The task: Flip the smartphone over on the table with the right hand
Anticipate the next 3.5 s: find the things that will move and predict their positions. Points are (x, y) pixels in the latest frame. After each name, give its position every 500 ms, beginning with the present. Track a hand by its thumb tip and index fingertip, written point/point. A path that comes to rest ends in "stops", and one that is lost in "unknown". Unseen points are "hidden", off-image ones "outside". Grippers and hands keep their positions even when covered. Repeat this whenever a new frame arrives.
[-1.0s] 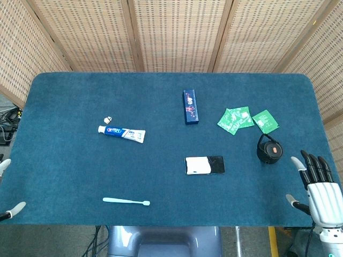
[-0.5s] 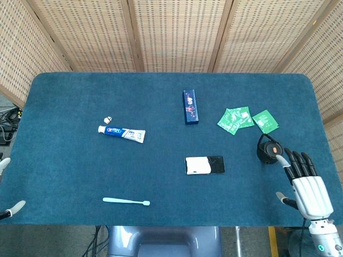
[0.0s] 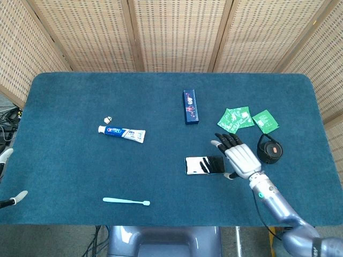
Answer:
smartphone with light blue back: (205, 165) (205, 165) (205, 166) (204, 166) (196, 167) (179, 167) (175, 165) (192, 167)
right robot hand: (225, 175)/(212, 142) (198, 176)/(188, 152) (195, 177)/(186, 154) (193, 177)/(186, 156) (186, 178)/(178, 157) (172, 179)/(166, 156) (180, 175)/(178, 151) (218, 163)/(219, 138)

